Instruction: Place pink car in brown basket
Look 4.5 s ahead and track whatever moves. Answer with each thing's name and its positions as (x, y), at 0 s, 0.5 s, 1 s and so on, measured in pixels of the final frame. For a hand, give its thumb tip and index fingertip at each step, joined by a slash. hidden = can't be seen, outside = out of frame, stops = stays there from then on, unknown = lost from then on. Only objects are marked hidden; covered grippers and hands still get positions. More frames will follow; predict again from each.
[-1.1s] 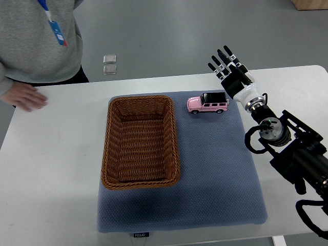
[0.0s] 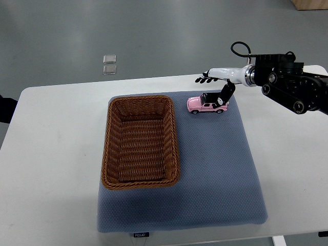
pink toy car: (208, 103) (208, 103) (208, 105) (207, 105) (204, 90) (171, 80) (147, 97) (146, 125) (146, 128) (145, 128)
black and white robot hand: (215, 106)/(200, 82) (213, 111)/(201, 87) (213, 112)/(200, 97) (210, 112)/(198, 98) (207, 95)/(195, 81) (175, 85)/(160, 70) (152, 102)/(137, 87) (150, 129)/(136, 114) (149, 115)/(133, 88) (216, 63)/(215, 38)

